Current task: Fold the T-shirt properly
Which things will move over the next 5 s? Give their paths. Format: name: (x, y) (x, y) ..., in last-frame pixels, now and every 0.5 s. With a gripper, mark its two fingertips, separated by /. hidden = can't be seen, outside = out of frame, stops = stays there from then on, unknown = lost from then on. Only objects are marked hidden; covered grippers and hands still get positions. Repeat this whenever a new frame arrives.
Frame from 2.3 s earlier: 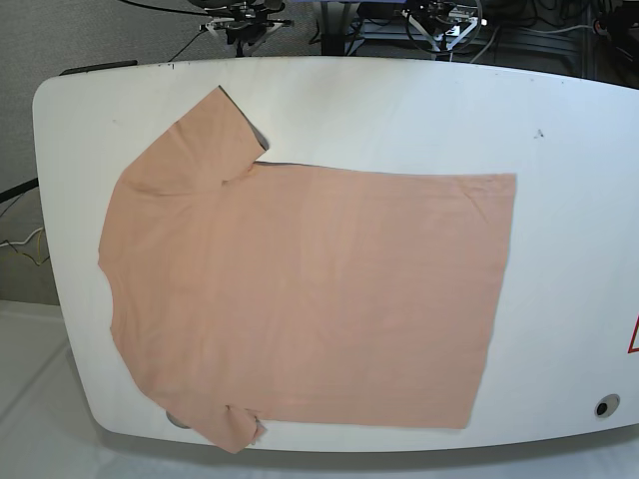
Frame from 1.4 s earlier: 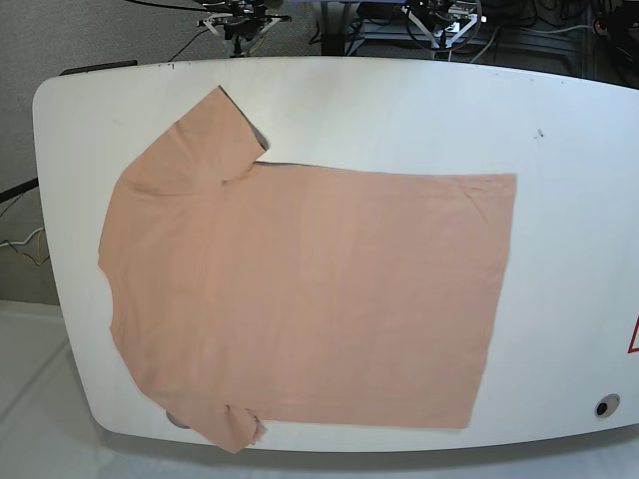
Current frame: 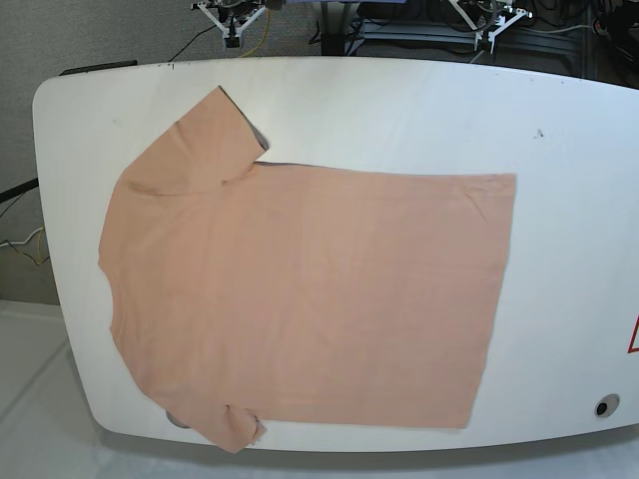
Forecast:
robot's left gripper: (478, 22)/(477, 22) outside (477, 17)/(476, 17) (483, 17)/(482, 16) (494, 42)/(493, 42) (491, 46)/(490, 46) (490, 72)/(489, 72) (494, 117)/(493, 116) (499, 139)/(474, 127) (501, 180)/(476, 171) (500, 172)/(474, 161)
robot's right gripper: (247, 20)/(246, 20) outside (203, 5)/(202, 5) (173, 7)/(172, 7) (171, 18)/(170, 18) (178, 24)/(177, 25) (155, 51)/(154, 51) (149, 96)/(148, 96) (153, 108)/(152, 108) (146, 136)/(145, 136) (170, 132)/(149, 133)

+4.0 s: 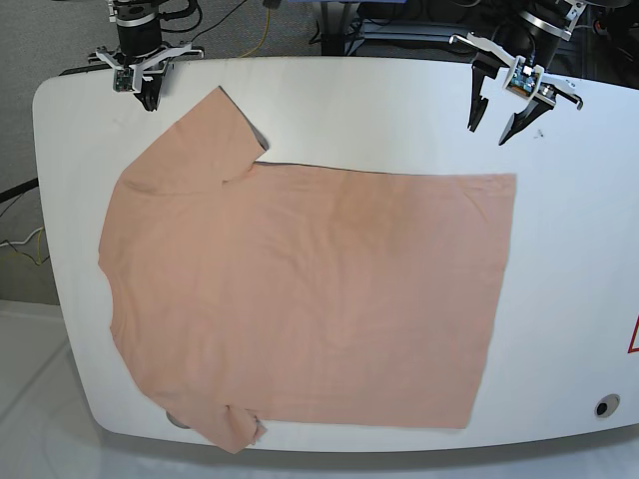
robot's left gripper: (499, 139)/(474, 127) (501, 180)/(476, 171) (500, 172)/(474, 161) (504, 174)/(479, 163) (499, 179)/(471, 167) (504, 188)/(476, 175) (508, 187)/(480, 175) (506, 191)/(478, 178) (508, 191)/(479, 179) (507, 189)/(479, 177) (522, 196)/(494, 185)
robot's right gripper: (153, 108)/(152, 108) (146, 136)/(145, 136) (170, 132)/(149, 133) (180, 121)/(158, 122) (181, 112)/(160, 113) (205, 106)/(183, 113) (215, 111)/(197, 115) (182, 121)/(163, 123) (180, 122)/(161, 124) (207, 116)/(197, 119) (189, 141)/(188, 141)

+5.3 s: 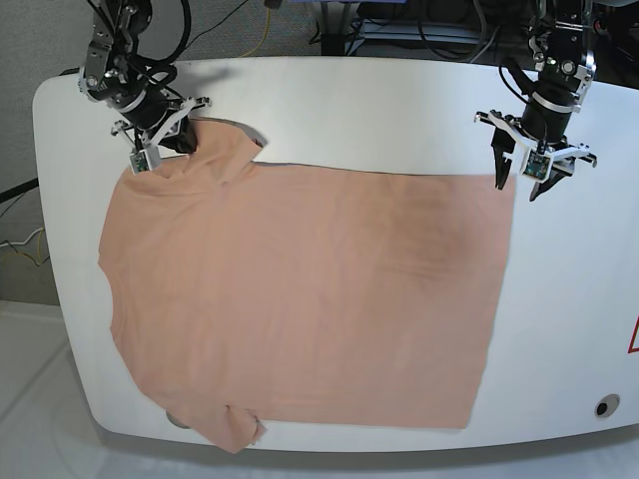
peach T-shirt: (297, 285) (297, 285) (297, 285) (297, 285) (297, 285) (297, 285) (297, 285) (296, 285) (296, 284) (302, 272) (303, 249)
robot's left gripper: (529, 198)/(502, 188) (548, 221)/(519, 209) (573, 201)/(544, 197) (578, 213)/(552, 216) (562, 216)/(537, 217) (524, 208)/(498, 204) (502, 211)/(501, 210) (500, 211)/(491, 211) (494, 196)/(493, 196) (515, 187)/(514, 187) (516, 156)/(516, 156)
robot's right gripper: (193, 148)/(192, 148) (202, 143)/(201, 143) (201, 143)/(200, 143) (201, 143)/(200, 143) (202, 144)/(201, 144) (202, 146)/(201, 146) (202, 146)/(201, 146) (203, 146)/(202, 146) (193, 147)/(192, 147) (161, 134)/(160, 134) (145, 101)/(144, 101)

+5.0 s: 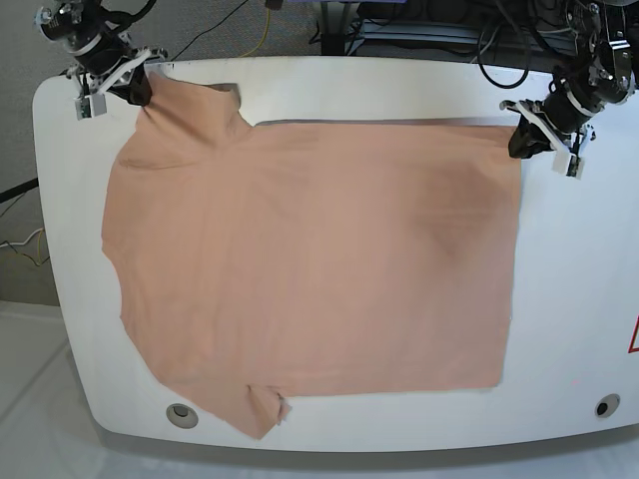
peach T-shirt: (303, 249) (299, 235) (295, 221) (296, 228) (298, 235) (299, 243) stops
robot's left gripper: (516, 156)/(516, 156) (509, 129)/(508, 128) (503, 154)/(502, 154) (513, 207)/(512, 206) (512, 225)/(511, 224) (517, 237)/(516, 237) (526, 228)/(510, 226) (531, 196)/(501, 190) (530, 193)/(506, 189) (531, 190)/(502, 185) (523, 175)/(494, 168)
robot's right gripper: (145, 101)/(144, 101) (129, 81)/(128, 81) (127, 107)/(126, 107) (121, 163)/(120, 163) (148, 200)/(148, 200) (140, 226)/(139, 226) (154, 229)/(140, 232) (177, 224)/(152, 227) (172, 225)/(148, 228) (162, 219)/(140, 221) (131, 195)/(109, 193)

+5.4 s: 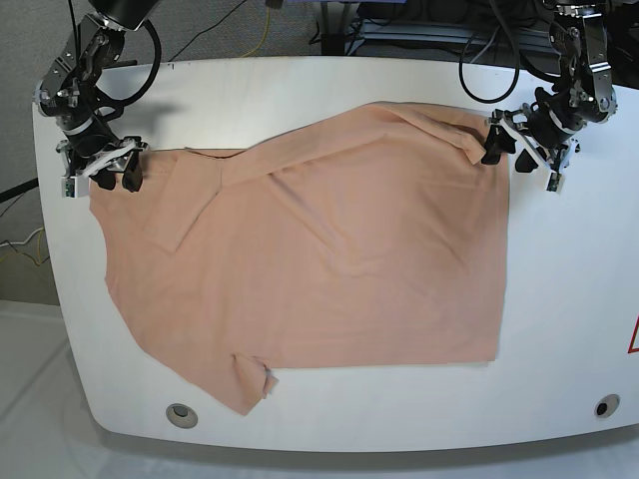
robot's left gripper: (516, 171)/(487, 164) (519, 174)/(489, 166) (512, 173)/(482, 165) (494, 166)/(492, 166) (506, 159)/(500, 158) (518, 166)/(518, 166) (515, 158)/(514, 157) (514, 156)/(511, 155) (496, 164)/(482, 160) (502, 169)/(476, 162) (511, 184)/(484, 177)
robot's right gripper: (136, 189)/(115, 188) (133, 191)/(111, 190) (134, 190)/(113, 189) (134, 188)/(114, 187) (133, 187)/(113, 185) (136, 187)/(116, 186) (138, 185)/(118, 183) (139, 184)/(119, 183) (140, 183)/(119, 181) (146, 178)/(126, 177) (151, 166)/(132, 163)

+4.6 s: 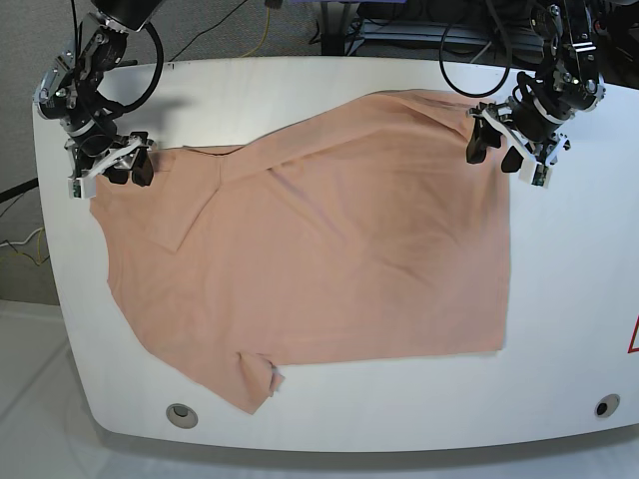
robot's left gripper: (502, 170)/(473, 162) (510, 180)/(484, 174) (505, 175)/(487, 171) (510, 178)/(486, 172) (509, 167)/(484, 160) (509, 166)/(482, 159) (508, 166)/(482, 158) (506, 162)/(480, 155) stops
robot's right gripper: (147, 182)/(127, 180) (152, 164)/(132, 162) (142, 161)/(137, 161) (196, 151)/(186, 153) (214, 147)/(201, 150) (166, 167)/(153, 168) (170, 152)/(147, 154) (193, 163)/(173, 166) (191, 147)/(173, 149) (196, 148)/(191, 149) (191, 161)/(190, 161)

